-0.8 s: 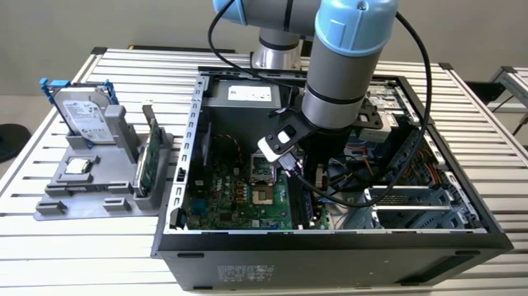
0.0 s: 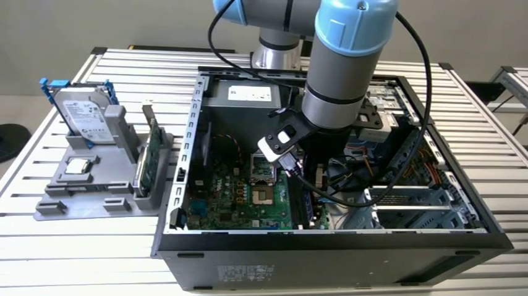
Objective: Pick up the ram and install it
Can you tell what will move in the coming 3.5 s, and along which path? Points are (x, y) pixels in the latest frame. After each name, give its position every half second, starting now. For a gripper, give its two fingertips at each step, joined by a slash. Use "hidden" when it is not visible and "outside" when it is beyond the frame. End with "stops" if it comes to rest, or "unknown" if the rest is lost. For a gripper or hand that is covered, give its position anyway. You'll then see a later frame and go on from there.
gripper: (307, 189)/(307, 189) (308, 185)/(308, 185) (311, 178)/(311, 178) (314, 171)/(314, 171) (317, 163)/(317, 163) (318, 158)/(318, 158) stops

